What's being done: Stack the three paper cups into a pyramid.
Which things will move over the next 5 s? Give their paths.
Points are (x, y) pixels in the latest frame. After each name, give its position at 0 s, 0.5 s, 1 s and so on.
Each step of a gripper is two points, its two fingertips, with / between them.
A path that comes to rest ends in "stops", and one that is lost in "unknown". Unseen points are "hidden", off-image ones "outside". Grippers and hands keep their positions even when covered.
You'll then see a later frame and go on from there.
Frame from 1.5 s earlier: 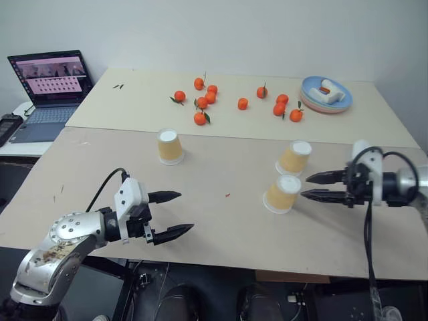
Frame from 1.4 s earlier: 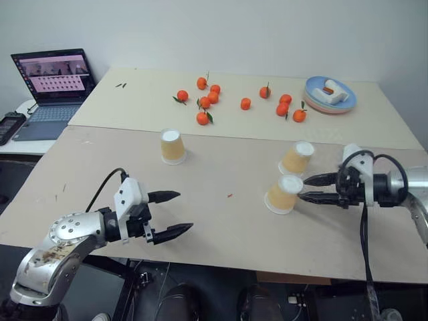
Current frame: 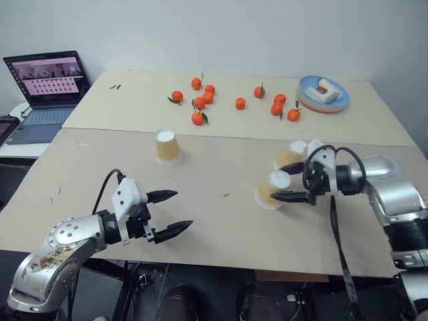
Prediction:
tan paper cup: (273, 189) (272, 189) (242, 164) (216, 181) stops
tan paper cup: (291, 158) (291, 158) (289, 157) (289, 157) (292, 159) (291, 158) (287, 155) (282, 149) (277, 145) stops
left gripper: (178, 193)/(193, 221) (176, 193)/(192, 220) (176, 191)/(192, 218) (177, 189)/(194, 215) (177, 191)/(194, 217) (176, 191)/(194, 217) (177, 185)/(196, 212) (178, 182)/(197, 209) stops
right gripper: (279, 170)/(270, 195) (278, 170)/(270, 192) (250, 142)/(243, 167) (217, 161)/(214, 185) (220, 157)/(218, 183) (303, 143)/(288, 160) (318, 153)/(296, 163) (306, 145)/(284, 155) (291, 134)/(271, 145) (283, 128)/(265, 139) (280, 129)/(266, 138)

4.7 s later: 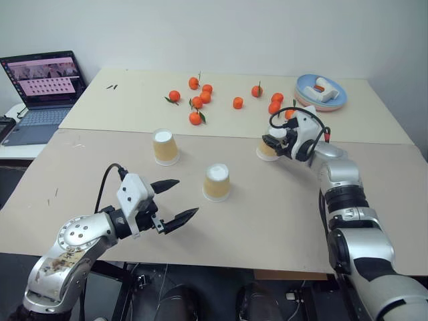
tan paper cup: (272, 143) (279, 148) (267, 167) (250, 181) (240, 183) stops
tan paper cup: (166, 147) (166, 147) (166, 147) (166, 147) (166, 147) (166, 147) (168, 146) (169, 146) (171, 145) (174, 143) (176, 144)
left gripper: (180, 181)/(199, 208) (180, 181)/(199, 208) (180, 181)/(199, 209) (179, 180)/(198, 207) (178, 179)/(197, 206) (173, 179)/(194, 205) (144, 168)/(169, 185) (145, 143)/(169, 158) (160, 131)/(181, 146) (167, 130)/(187, 144) (170, 131)/(186, 142)
right gripper: (280, 126)/(262, 136) (286, 131)/(270, 144) (273, 150)/(259, 166) (251, 163)/(241, 182) (242, 164)/(232, 183) (249, 152)/(238, 172) (256, 146)/(245, 170) (261, 149)/(249, 175) (264, 150)/(251, 176) stops

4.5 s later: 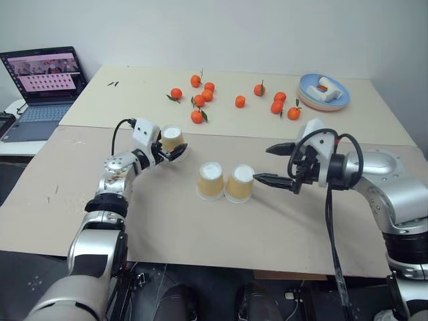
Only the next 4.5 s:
tan paper cup: (174, 143) (176, 144) (193, 132) (209, 120) (224, 129) (230, 145) (231, 154) (230, 157) (229, 157) (226, 157)
left gripper: (167, 130)/(187, 144) (170, 131)/(186, 142) (187, 117)/(203, 130) (205, 104)/(219, 117) (223, 112)/(234, 129) (232, 129)/(239, 148) (234, 136)/(241, 159) (234, 132)/(241, 155) (210, 95)/(224, 109) (152, 76)/(175, 78)
right gripper: (265, 150)/(252, 176) (266, 151)/(253, 176) (268, 155)/(254, 178) (271, 158)/(256, 181) (274, 162)/(258, 184) (279, 163)/(262, 184) (282, 163)/(264, 184) (282, 163)/(264, 184) (283, 162)/(265, 183) (292, 154)/(274, 173)

